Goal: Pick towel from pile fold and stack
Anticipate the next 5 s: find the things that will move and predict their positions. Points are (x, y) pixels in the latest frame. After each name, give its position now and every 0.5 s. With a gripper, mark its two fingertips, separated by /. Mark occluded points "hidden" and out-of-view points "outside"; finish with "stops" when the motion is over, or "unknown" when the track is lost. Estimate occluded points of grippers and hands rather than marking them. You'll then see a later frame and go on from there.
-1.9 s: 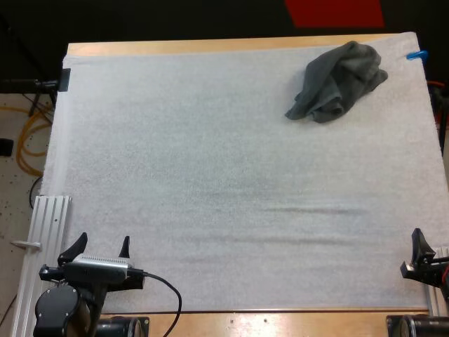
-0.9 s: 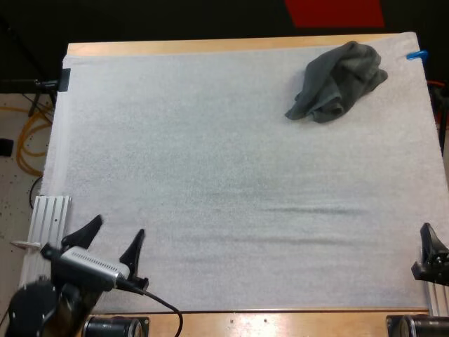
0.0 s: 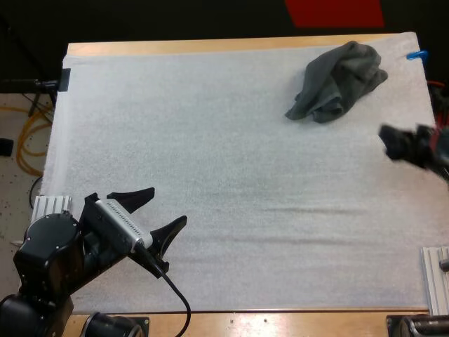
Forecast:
dark grey towel: (330, 76) (330, 76) (330, 76) (339, 49) (359, 65) (362, 123) (316, 151) (270, 178) (259, 183) stops
robot's left gripper: (155, 196)/(183, 218) (155, 196)/(183, 218) (155, 196)/(183, 218) (155, 196)/(183, 218) (154, 190)/(183, 212) (154, 191)/(183, 213) (154, 191)/(183, 213) (154, 191)/(183, 213) (154, 192)/(183, 214) (154, 208)/(182, 227) (152, 219)/(180, 237)
robot's right gripper: (380, 129)/(417, 119) (340, 85)/(370, 85) (333, 83)/(348, 86) (343, 56)/(343, 56) (397, 14)/(397, 14) (381, 147)/(382, 147) (278, 168)/(278, 168) (216, 150)/(226, 146) (248, 160)/(270, 142) (319, 188)/(346, 174) (312, 208)/(336, 208)

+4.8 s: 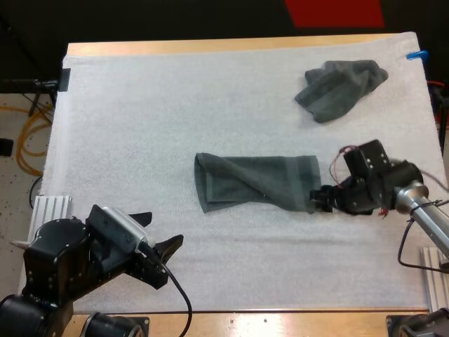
dark grey towel: (258, 183) (261, 184) (263, 184) (274, 194) (288, 205) (293, 209) (293, 209) (293, 209) (294, 178) (290, 171) (291, 211)
robot's left gripper: (152, 219)/(180, 236) (152, 219)/(180, 237) (152, 219)/(180, 237) (162, 228)/(187, 245) (209, 220)/(231, 236) (248, 213)/(272, 231) (256, 214)/(273, 226) (263, 218)/(264, 219) (264, 182)/(264, 182) (243, 165)/(244, 165) (235, 219)/(236, 219)
robot's right gripper: (322, 207)/(348, 202) (305, 203)/(323, 206) (327, 202)/(332, 202) (346, 230)/(347, 229) (355, 240)/(357, 240) (356, 244)/(358, 244) (356, 244)/(358, 244) (356, 244)/(358, 243) (366, 194)/(367, 193) (361, 155)/(363, 154) (355, 196)/(357, 195)

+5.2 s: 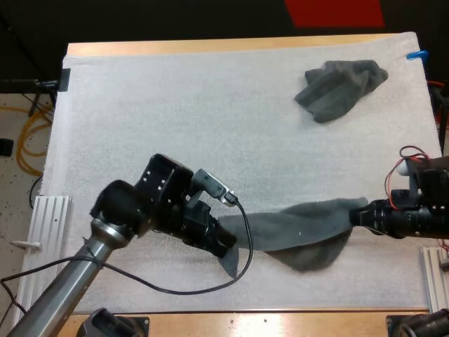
dark grey towel: (295, 233) (274, 211) (261, 167) (258, 155) (256, 148) (256, 148) (256, 148) (264, 186) (269, 209) stops
robot's left gripper: (236, 238)/(236, 238) (236, 195)/(237, 195) (222, 151)/(222, 151) (212, 130)/(227, 126) (174, 149)/(199, 155) (169, 180)/(195, 186) (168, 184)/(193, 190) (168, 184)/(193, 190) (186, 192)/(210, 201) (231, 219)/(252, 244) (250, 230)/(268, 254)
robot's right gripper: (355, 212)/(356, 211) (318, 183)/(319, 183) (309, 132)/(310, 132) (291, 102)/(321, 100) (295, 141)/(326, 133) (277, 165)/(303, 168) (268, 164)/(287, 172) (291, 194)/(291, 194) (323, 227)/(324, 226) (319, 221)/(320, 220) (319, 221)/(320, 221)

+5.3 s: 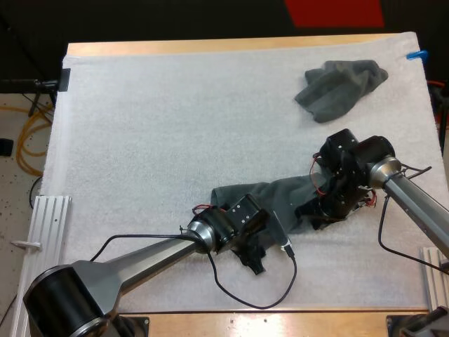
dark grey towel: (269, 209) (269, 206) (269, 203) (265, 202) (260, 203) (254, 204) (250, 186) (248, 177) stops
robot's left gripper: (254, 233)/(269, 253) (264, 235)/(264, 236) (232, 192)/(232, 192) (202, 198)/(203, 199) (186, 199)/(186, 199) (203, 176)/(203, 176) (198, 142)/(198, 142) (176, 120)/(201, 126) (149, 102)/(180, 110) (191, 176)/(218, 197) (236, 210)/(257, 230)
robot's right gripper: (319, 221)/(320, 221) (334, 219)/(335, 218) (348, 216)/(349, 216) (343, 231)/(344, 230) (342, 225)/(342, 224) (319, 186)/(320, 186) (328, 171)/(329, 171) (308, 157)/(338, 145) (319, 141)/(352, 127) (345, 166)/(381, 151) (340, 172)/(374, 158)

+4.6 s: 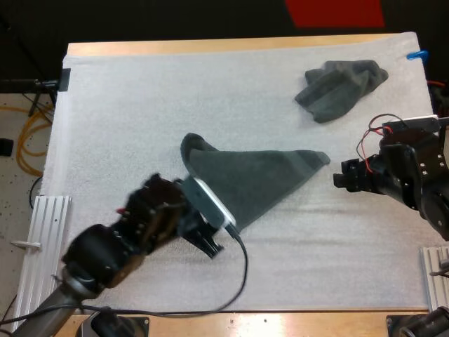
dark grey towel: (248, 177) (248, 177) (248, 177) (246, 180) (243, 183) (240, 188) (235, 194) (232, 199) (232, 199) (261, 187) (270, 217)
robot's left gripper: (205, 190)/(230, 212) (239, 212)/(260, 231) (246, 213)/(266, 230) (244, 222)/(251, 228) (230, 229)/(230, 230) (207, 247)/(207, 248) (209, 251)/(210, 252) (211, 251)/(212, 252) (214, 248)/(214, 249) (229, 201)/(230, 201) (213, 200)/(214, 201)
robot's right gripper: (347, 169)/(384, 153) (338, 173)/(371, 162) (347, 164)/(380, 158) (347, 164)/(380, 158) (347, 175)/(379, 169) (329, 205)/(356, 202) (307, 216)/(328, 210) (298, 221)/(313, 215) (306, 213)/(307, 213) (322, 167)/(323, 166) (337, 211)/(338, 210)

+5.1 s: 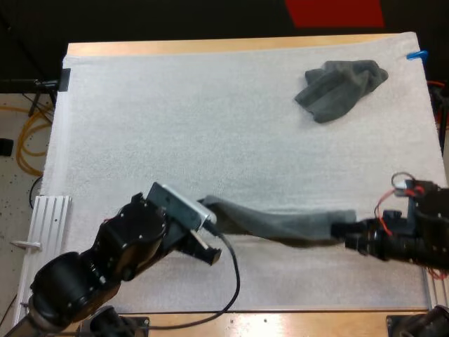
dark grey towel: (272, 223) (258, 249) (251, 221) (252, 210) (252, 201) stops
robot's left gripper: (209, 208)/(210, 209) (199, 216)/(200, 217) (207, 162)/(208, 162) (205, 147)/(206, 148) (206, 143)/(208, 144) (196, 111)/(211, 115) (157, 124)/(190, 133) (141, 197)/(175, 206) (155, 244)/(184, 248) (162, 243)/(189, 247) (162, 243)/(189, 247)
robot's right gripper: (335, 225)/(336, 225) (323, 244)/(324, 244) (305, 182)/(306, 182) (303, 162)/(304, 162) (289, 142)/(302, 146) (290, 98)/(309, 100) (325, 132)/(352, 122) (354, 196)/(383, 185) (335, 248)/(358, 244) (312, 239)/(332, 242) (304, 236)/(320, 240)

